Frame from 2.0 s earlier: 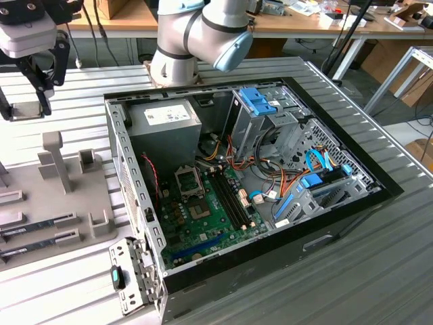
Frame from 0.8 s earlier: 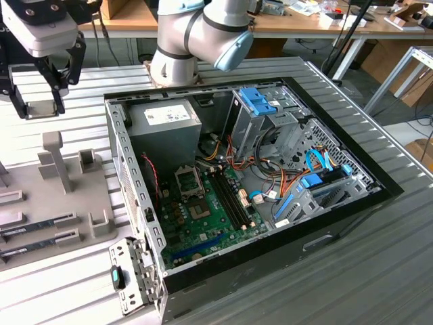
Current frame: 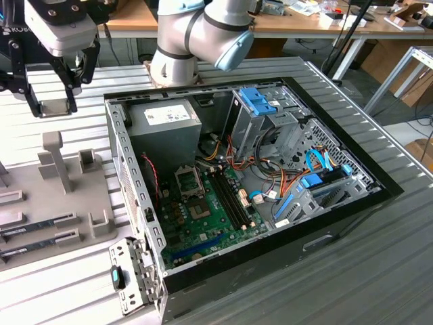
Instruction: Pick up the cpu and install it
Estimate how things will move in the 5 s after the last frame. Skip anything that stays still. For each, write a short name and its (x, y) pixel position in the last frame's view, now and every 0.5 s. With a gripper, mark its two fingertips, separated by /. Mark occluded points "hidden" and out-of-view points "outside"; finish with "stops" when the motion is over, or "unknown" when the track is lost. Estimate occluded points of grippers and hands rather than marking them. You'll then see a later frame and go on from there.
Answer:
square silver CPU chip: (55, 108) (62, 107) (67, 106) (76, 105) (82, 105) (88, 104) (94, 103) (100, 103) (106, 102) (111, 102) (118, 101)
gripper: (69, 110)/(37, 114) (77, 109)/(46, 113) (84, 108)/(53, 112) (90, 108)/(60, 111) (97, 107)/(68, 110) (103, 106)/(73, 110) (108, 106)/(80, 109) (114, 105)/(85, 108) (119, 104)/(91, 108) (124, 104)/(97, 107) (130, 103)/(103, 107)

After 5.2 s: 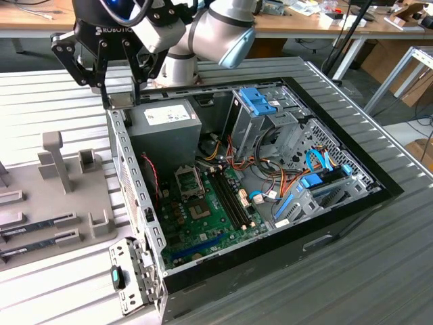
square silver CPU chip: (121, 101) (127, 100) (134, 99) (141, 98) (147, 98) (159, 96) (165, 96) (171, 96) (178, 95) (184, 95) (187, 95)
gripper: (134, 103)/(107, 106) (139, 102)/(113, 105) (144, 102)/(118, 105) (151, 101)/(125, 104) (158, 100)/(133, 103) (173, 99)/(149, 102) (177, 99)/(153, 101) (182, 98)/(159, 101) (187, 98)/(164, 100) (193, 97)/(171, 100) (197, 97)/(175, 99)

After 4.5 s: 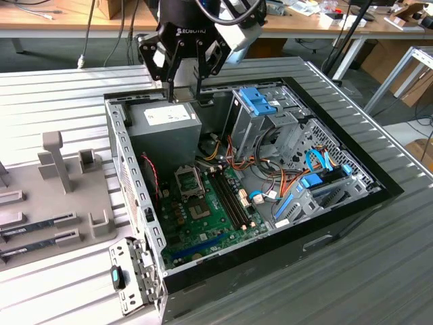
square silver CPU chip: (184, 95) (187, 95) (190, 95) (193, 95) (194, 96) (196, 97) (197, 98) (198, 98) stops
gripper: (193, 97)/(171, 100) (197, 97)/(175, 99) (200, 96)/(178, 99) (202, 97)/(180, 99) (203, 98)/(182, 101) (205, 99)/(183, 102) (206, 100)/(185, 103) stops

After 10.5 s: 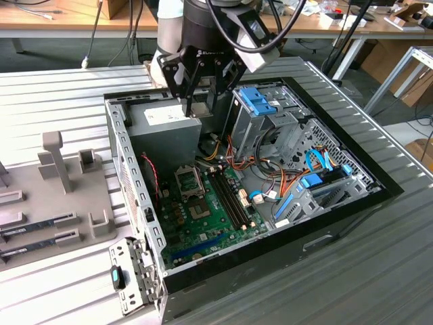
square silver CPU chip: (200, 110) (201, 111) (201, 113) (201, 115) (202, 116) (202, 118) (203, 119) (203, 120) stops
gripper: (209, 111)/(188, 114) (209, 112)/(188, 115) (210, 113)/(189, 117) (210, 115)/(189, 118) (211, 117)/(190, 120) (212, 119)/(191, 122) (212, 121)/(191, 124) (212, 122)/(191, 125) stops

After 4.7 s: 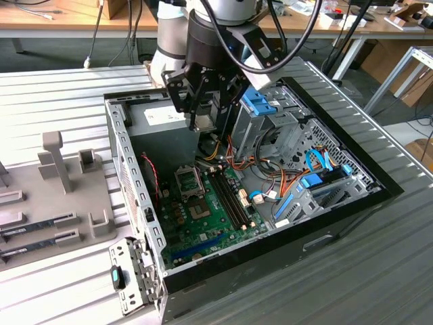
square silver CPU chip: (204, 123) (204, 124) (204, 124) (204, 126) (205, 127) (205, 128) (205, 129) (206, 130) (206, 131) stops
gripper: (213, 124)/(192, 127) (213, 125)/(192, 128) (213, 126)/(193, 129) (214, 127)/(193, 130) (214, 128)/(193, 131) (214, 129)/(193, 132) (214, 129)/(194, 133) (215, 130)/(194, 134) (215, 131)/(194, 135) (216, 133)/(195, 136) (216, 135)/(196, 138)

